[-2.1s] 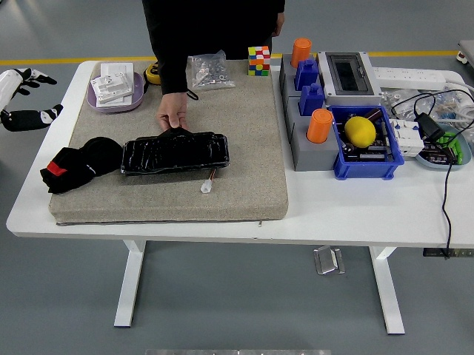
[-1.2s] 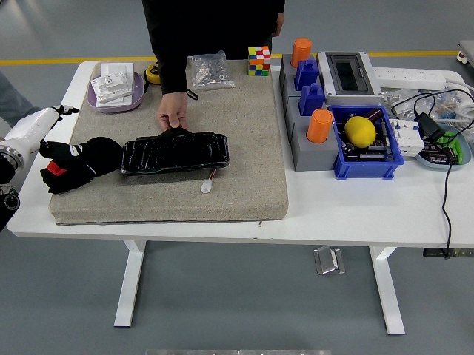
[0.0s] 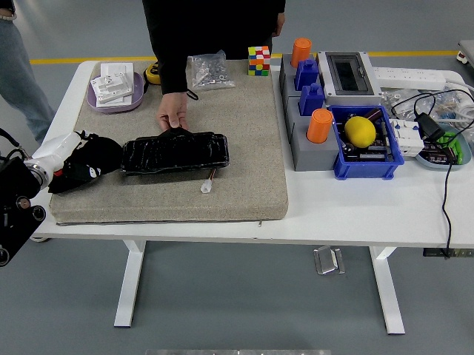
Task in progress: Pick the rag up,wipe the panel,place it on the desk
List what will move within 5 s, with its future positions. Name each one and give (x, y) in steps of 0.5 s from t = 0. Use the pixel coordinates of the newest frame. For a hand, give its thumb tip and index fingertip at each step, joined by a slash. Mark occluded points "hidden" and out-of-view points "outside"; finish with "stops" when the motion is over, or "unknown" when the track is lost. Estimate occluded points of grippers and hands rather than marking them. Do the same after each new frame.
black rag with red tag: (81, 164) (81, 165) (81, 166) (82, 163) (79, 157) (73, 149) (82, 140) (105, 145) (121, 148) (139, 149) (159, 150)
white and black robot hand: (103, 170)/(97, 137) (102, 173)/(93, 140) (99, 174)/(88, 142) (99, 167)/(85, 139) (96, 159)/(80, 131) (89, 150)/(72, 122) (98, 141)/(80, 112) (120, 147)/(104, 117) (137, 152)/(124, 119) (155, 153)/(146, 121) (176, 155)/(170, 121)

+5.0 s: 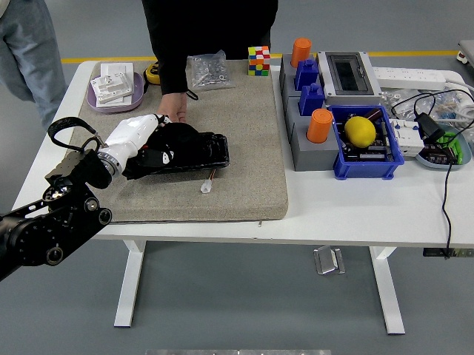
black rag with red tag: (159, 150) (176, 151) (198, 150) (202, 151) (187, 151) (168, 150) (148, 150) (125, 148) (118, 147) (125, 148) (144, 149)
white and black robot hand: (176, 155)/(170, 121) (194, 156)/(190, 123) (212, 157)/(211, 123) (216, 158)/(216, 125) (202, 157)/(200, 123) (185, 156)/(182, 122) (165, 155)/(160, 121) (139, 153)/(131, 120) (131, 152)/(124, 119) (140, 154)/(132, 120) (158, 154)/(152, 121)

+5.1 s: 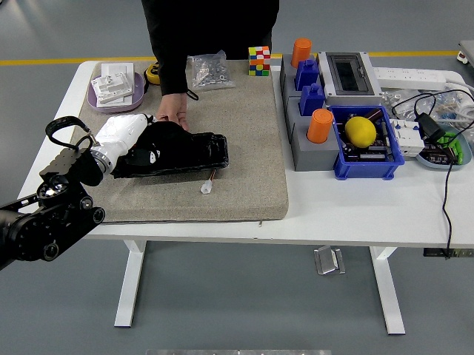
black rag with red tag: (148, 149) (173, 152) (194, 154) (201, 157) (191, 155) (171, 153) (145, 152) (131, 152) (126, 152) (143, 153) (163, 155)
white and black robot hand: (162, 155)/(156, 121) (187, 159)/(184, 124) (208, 163)/(208, 129) (215, 166)/(216, 132) (204, 163)/(205, 129) (183, 161)/(182, 127) (157, 159)/(153, 126) (142, 159)/(137, 127) (136, 158)/(132, 127) (154, 160)/(150, 128) (175, 163)/(172, 130)

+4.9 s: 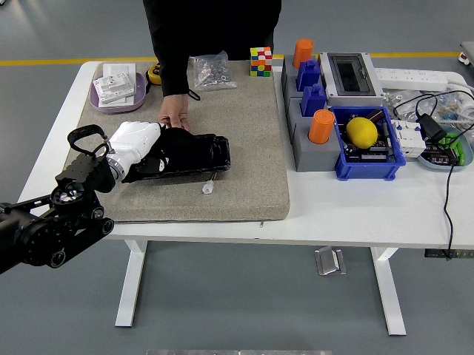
black rag with red tag: (159, 155) (178, 158) (192, 159) (197, 159) (188, 157) (171, 153) (150, 151) (125, 148) (99, 144) (81, 144) (83, 152)
white and black robot hand: (171, 162)/(168, 129) (190, 166)/(190, 133) (205, 169)/(206, 136) (210, 168)/(212, 136) (200, 164)/(202, 132) (183, 160)/(182, 127) (163, 157)/(161, 124) (138, 154)/(136, 122) (112, 150)/(108, 119) (94, 147)/(85, 118) (98, 155)/(86, 126)

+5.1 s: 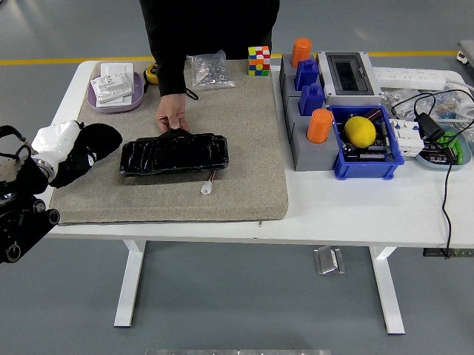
black rag with red tag: (83, 153) (86, 161) (84, 165) (82, 168) stops
white and black robot hand: (98, 156)/(87, 127) (103, 163)/(89, 136) (101, 167)/(87, 139) (100, 170)/(85, 142) (100, 173)/(85, 144) (103, 168)/(94, 140) (110, 163)/(99, 133) (113, 151)/(98, 120) (112, 110)/(91, 79) (92, 55)/(74, 33) (67, 37)/(57, 25)

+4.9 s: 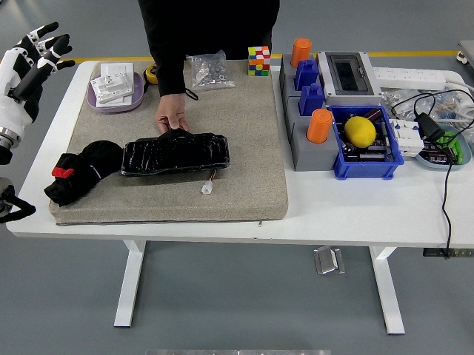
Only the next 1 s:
white and black robot hand: (68, 36)/(58, 24) (63, 39)/(53, 28) (53, 44)/(44, 35)

